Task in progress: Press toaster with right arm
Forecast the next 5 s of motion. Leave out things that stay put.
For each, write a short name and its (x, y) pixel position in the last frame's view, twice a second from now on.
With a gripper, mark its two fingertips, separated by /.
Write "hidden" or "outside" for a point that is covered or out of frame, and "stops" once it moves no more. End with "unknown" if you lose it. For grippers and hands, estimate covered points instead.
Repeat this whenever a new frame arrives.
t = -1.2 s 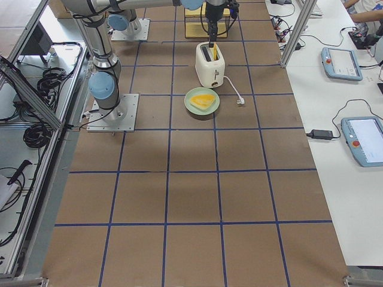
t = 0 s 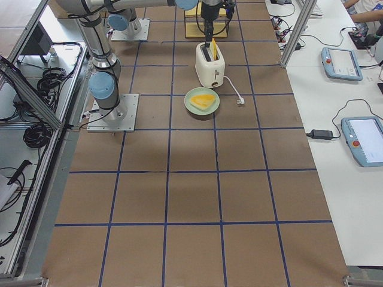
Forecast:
black robot gripper: (208, 47)/(208, 46) (208, 48)/(208, 47) (208, 48)/(208, 47) (209, 47)/(210, 46) (211, 48)/(211, 48) (211, 57)/(213, 57) (213, 63)/(214, 63) (215, 69)/(216, 69) (217, 75)/(218, 75) stops

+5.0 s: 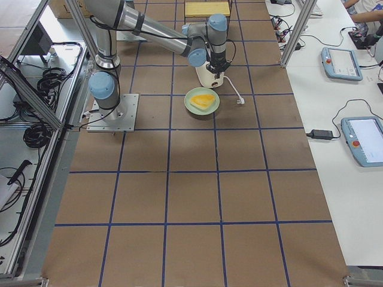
black robot gripper: (217, 78)/(219, 78) (217, 79)/(219, 79) (217, 79)/(219, 79) (218, 79)/(219, 79) (219, 79)/(220, 79) (220, 77)/(222, 77) (222, 70)/(223, 70) (223, 53)/(225, 53) (218, 47)/(219, 48) (213, 42)/(214, 43) (215, 44)/(215, 45)

